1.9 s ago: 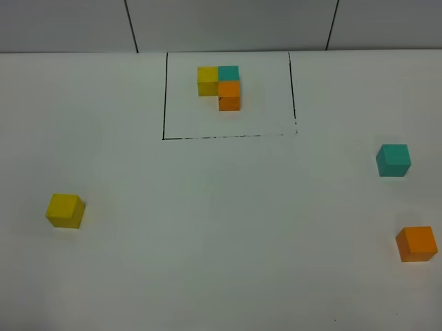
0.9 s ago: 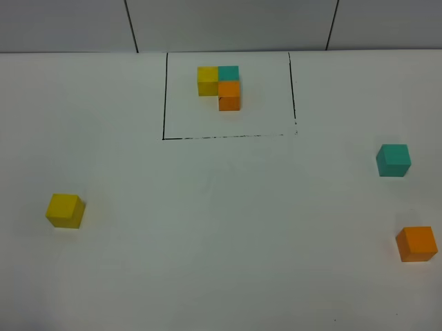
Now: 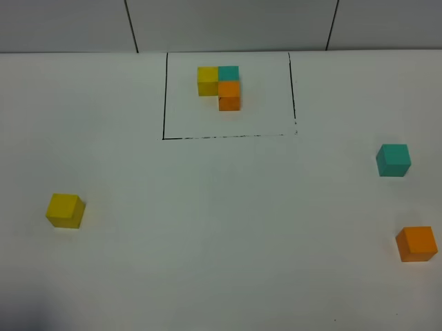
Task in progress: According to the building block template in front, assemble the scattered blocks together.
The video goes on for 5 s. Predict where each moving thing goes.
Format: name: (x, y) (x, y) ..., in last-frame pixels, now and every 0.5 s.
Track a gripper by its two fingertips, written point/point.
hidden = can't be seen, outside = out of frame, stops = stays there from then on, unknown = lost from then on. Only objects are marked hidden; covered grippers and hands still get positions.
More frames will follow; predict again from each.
yellow block: (66, 211) (66, 211) (66, 211) (66, 211) (66, 211) (66, 211) (66, 211) (66, 211) (64, 210) (102, 158) (166, 146)
left gripper: outside (1, 207)/(0, 201) (57, 201)/(0, 196) (63, 199)/(0, 195) (68, 201)/(4, 197) (78, 209)/(17, 205) (88, 217)/(29, 213) (83, 218)/(42, 216) (76, 218)/(43, 210) (115, 170)/(90, 158) (175, 164)/(161, 145)

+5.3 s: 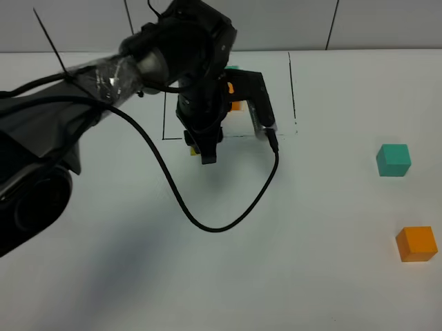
yellow block: (202, 141) (223, 145) (229, 152) stops
left gripper: (209, 161)/(200, 138) (221, 167)/(222, 141) (227, 175)/(228, 147) (229, 176)/(229, 148) (229, 177)/(229, 148) (227, 175)/(227, 134) (212, 130)/(206, 102) (144, 80)/(129, 70) outside outside outside

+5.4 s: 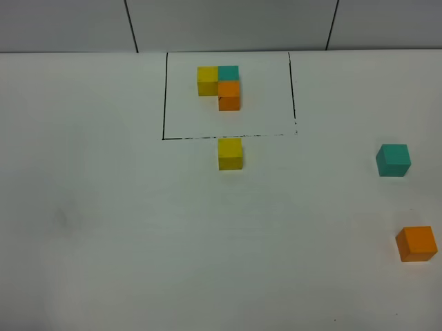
teal block: (394, 160) (394, 160) (394, 160) (394, 160) (394, 160) (394, 160) (394, 160) (394, 160) (394, 160) (393, 156) (392, 149)
right gripper: outside outside outside outside outside (418, 204)/(438, 209) (380, 166)/(440, 162) (367, 163)/(432, 157) (364, 173)/(426, 165) (368, 172)/(419, 165) (379, 162)/(412, 155)

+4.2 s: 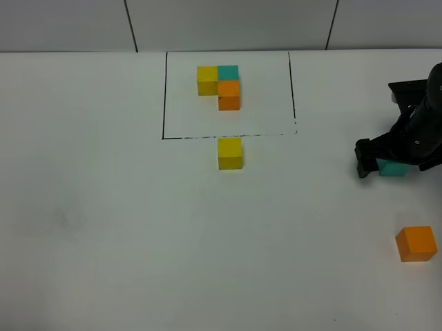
teal block: (394, 160) (392, 153) (370, 146) (300, 142) (267, 140) (265, 151) (260, 153) (256, 154) stops
right gripper: (362, 177)/(423, 170) (373, 167)/(416, 160) (364, 163)/(385, 150) (308, 166)/(308, 139) (278, 159)/(275, 134) (276, 168)/(272, 143) (270, 170)/(267, 146) (266, 172)/(264, 147) (266, 172)/(263, 147) (266, 172)/(263, 147) (265, 175)/(263, 143)

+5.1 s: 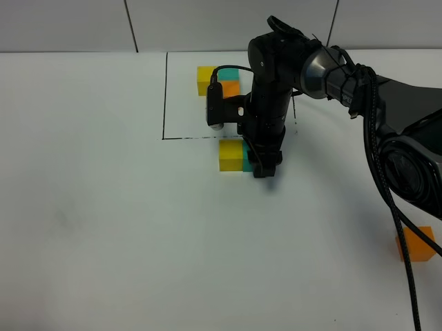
orange block: (416, 244) (416, 244) (416, 244) (416, 244) (416, 244) (416, 245) (376, 237) (312, 208) (272, 197) (258, 191) (253, 188)
right gripper: (264, 177)/(264, 141) (277, 163)/(280, 134) (343, 183)/(358, 170) (398, 215)/(425, 217) (393, 245)/(441, 244) (400, 256)/(438, 256) (361, 249)/(397, 250) (295, 220)/(331, 218) (256, 208)/(289, 207) (241, 201)/(273, 202) (237, 199)/(269, 199)

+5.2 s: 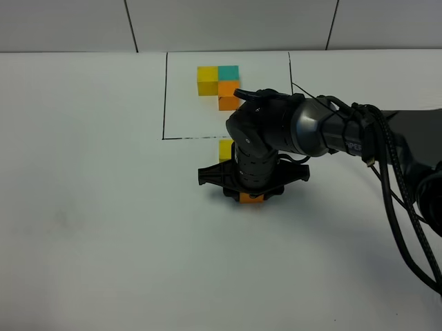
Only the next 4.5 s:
orange block: (251, 186) (251, 185) (252, 183) (253, 182) (253, 182) (253, 182) (254, 180) (254, 178) stops
right gripper: (236, 199)/(267, 198) (236, 197)/(267, 196) (237, 195)/(267, 194) (238, 194)/(268, 193) (238, 194)/(268, 193) (238, 193)/(268, 193) (239, 192)/(269, 191) (239, 190)/(270, 190) stops

